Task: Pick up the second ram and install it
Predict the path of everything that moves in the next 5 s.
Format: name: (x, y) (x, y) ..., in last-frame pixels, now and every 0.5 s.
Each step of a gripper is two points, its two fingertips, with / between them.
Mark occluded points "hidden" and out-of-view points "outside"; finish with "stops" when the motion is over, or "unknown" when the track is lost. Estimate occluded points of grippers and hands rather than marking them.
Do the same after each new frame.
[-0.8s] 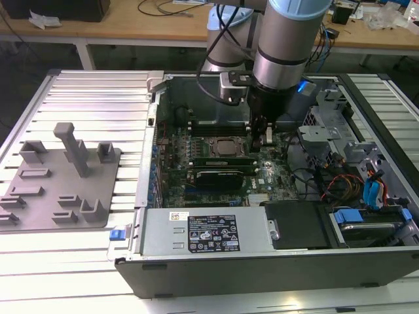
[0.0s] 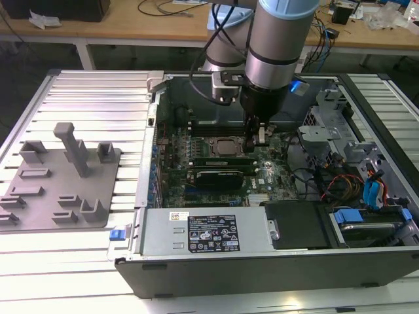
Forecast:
gripper: (245, 159)/(245, 159) (240, 159)/(240, 159) (235, 159)/(235, 159) (227, 159)/(227, 159) (217, 159)/(217, 159) (214, 159)/(214, 159) (213, 163)/(213, 163) (212, 164)/(212, 164) stops

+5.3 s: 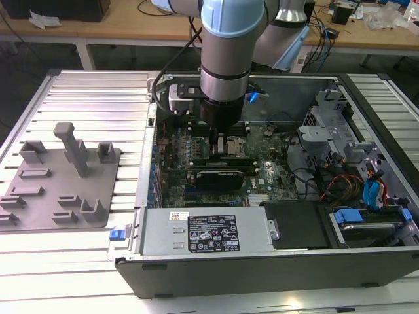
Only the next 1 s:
gripper: (212, 167)/(212, 167) (212, 167)/(212, 167) (213, 157)/(213, 157)

